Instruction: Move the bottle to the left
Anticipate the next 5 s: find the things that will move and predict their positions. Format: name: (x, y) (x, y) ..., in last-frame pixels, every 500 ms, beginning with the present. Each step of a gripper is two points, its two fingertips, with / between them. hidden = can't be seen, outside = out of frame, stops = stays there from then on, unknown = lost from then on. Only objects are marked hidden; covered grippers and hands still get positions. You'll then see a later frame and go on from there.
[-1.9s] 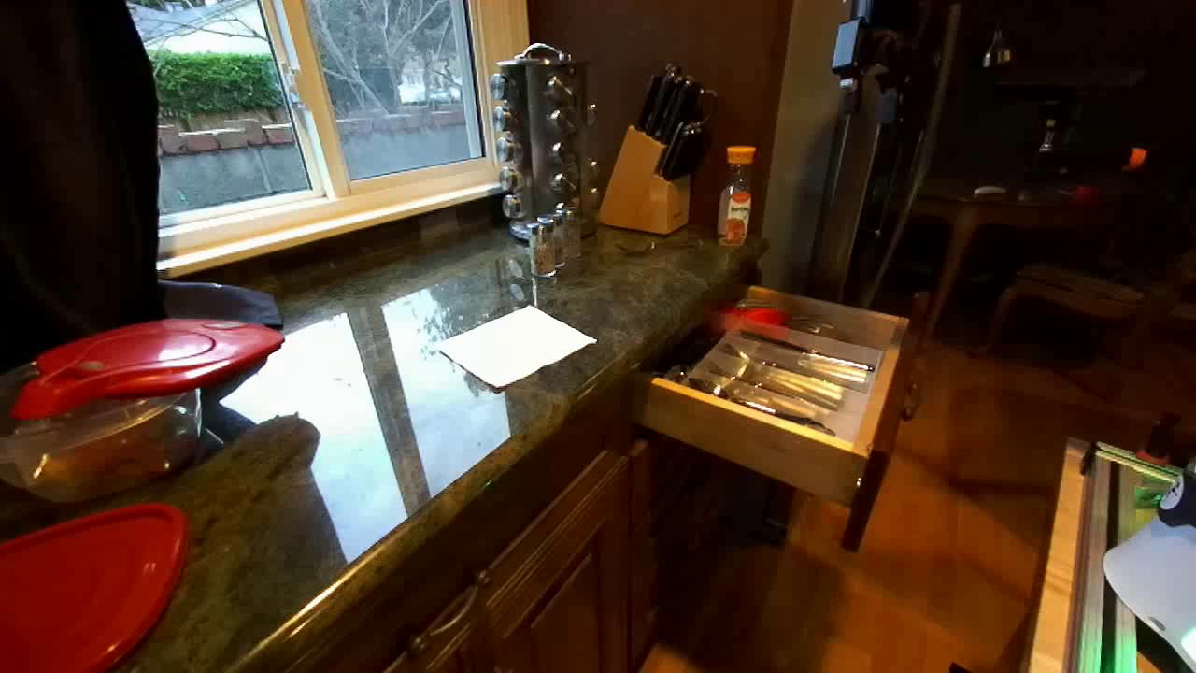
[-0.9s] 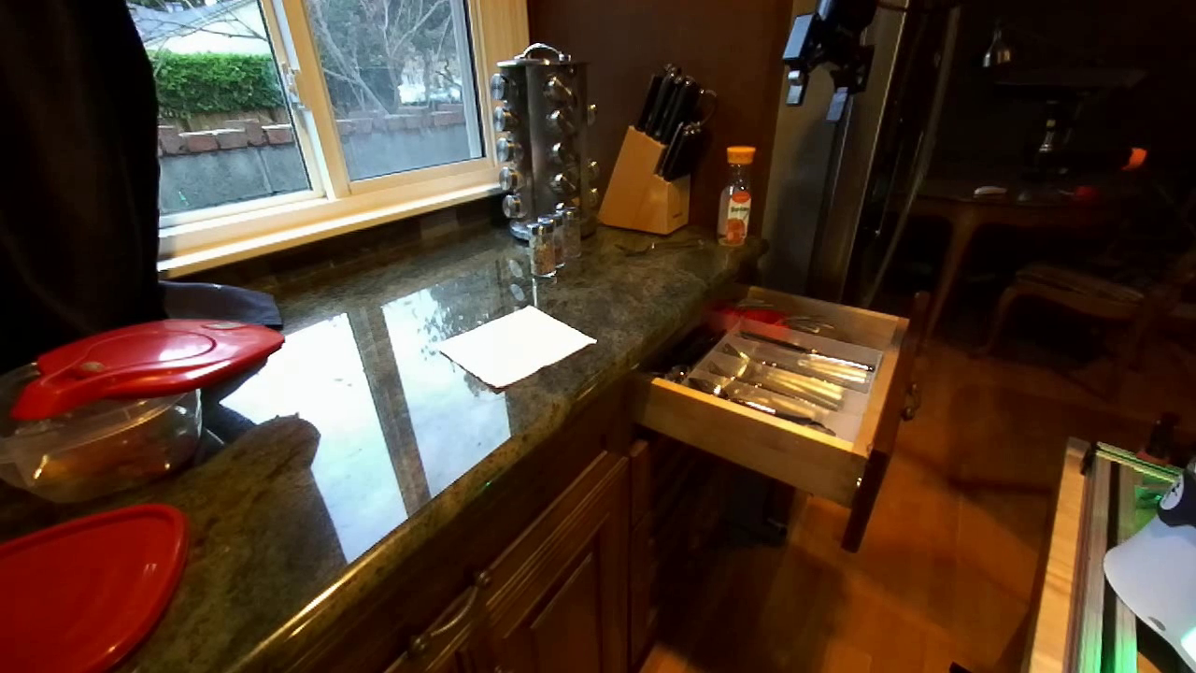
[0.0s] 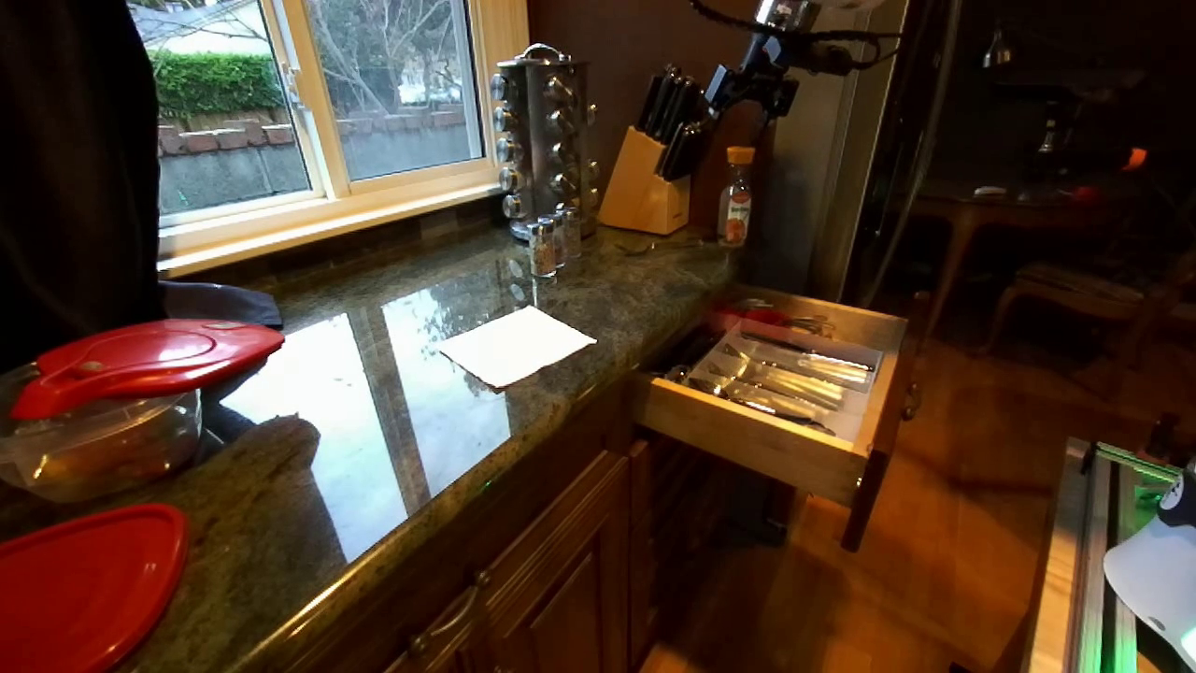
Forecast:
clear bottle with orange cap: (736, 196) (736, 196) (736, 196) (735, 195) (738, 191) (769, 182) (793, 187) (784, 202) (774, 217) (693, 223) (581, 252)
gripper: (756, 136)/(715, 132) (755, 147)/(713, 146) (762, 148)/(719, 149) (758, 156)/(726, 157) (752, 155)/(728, 156) (788, 136)/(765, 140) (797, 140)/(782, 148) (773, 162)/(765, 170) (773, 161)/(765, 170) (682, 163)/(684, 177) (560, 180)/(575, 198)

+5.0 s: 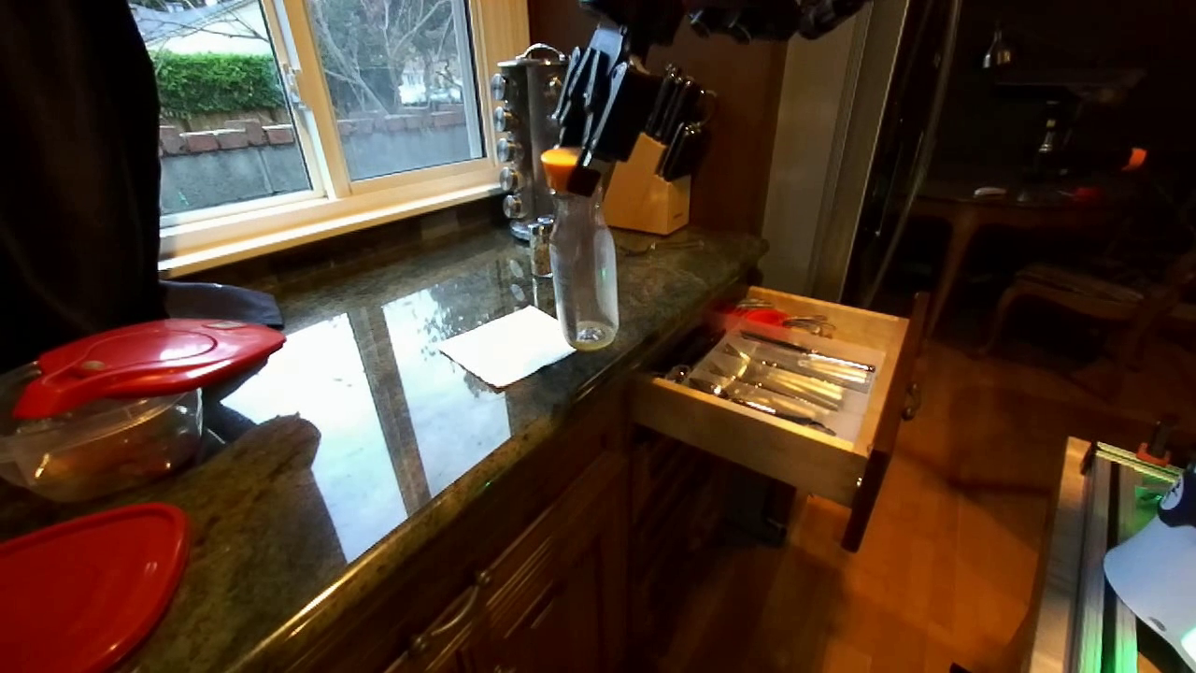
clear bottle with orange cap: (581, 252) (544, 260) (506, 268) (527, 304) (529, 329) (509, 337) (485, 343) (462, 348) (447, 349) stops
gripper: (560, 180)/(575, 198) (534, 180)/(552, 198) (474, 184)/(511, 198) (484, 226)/(539, 228) (481, 268)/(542, 263) (457, 269)/(520, 267) (419, 304)/(486, 298) (430, 295)/(491, 283) (415, 303)/(476, 286) (362, 279)/(462, 256) (309, 178)/(434, 177)

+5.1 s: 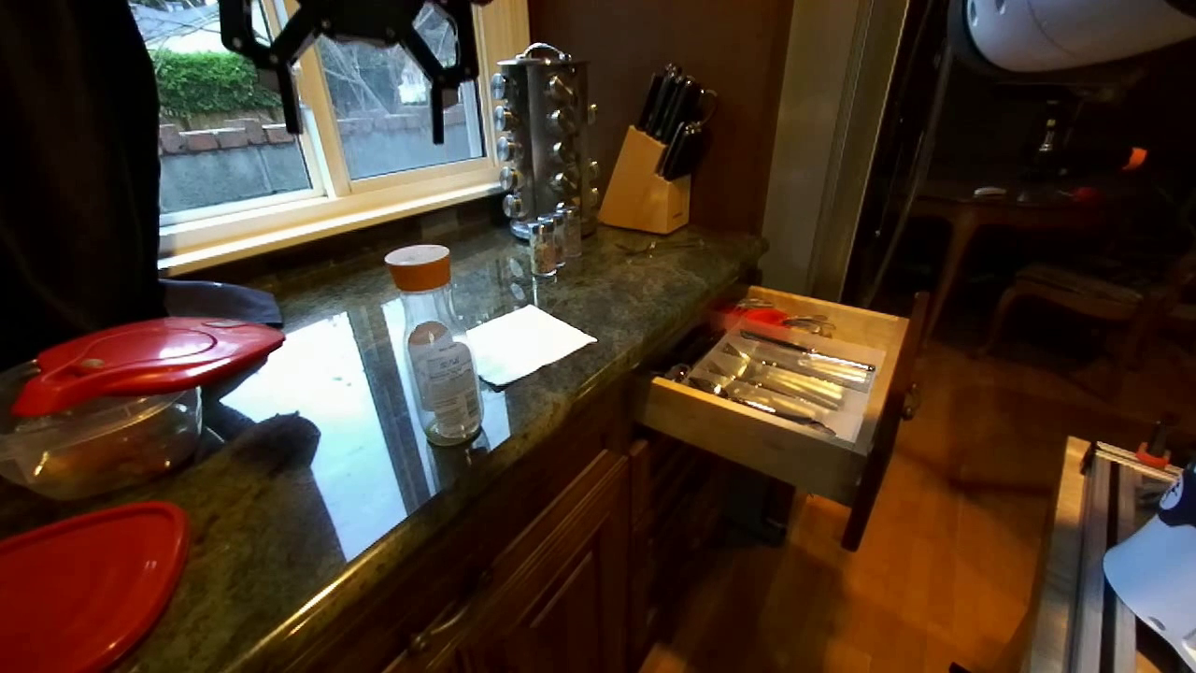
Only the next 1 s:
gripper: (306, 133)/(435, 141) (370, 54)/(484, 66) (465, 94)/(549, 99)

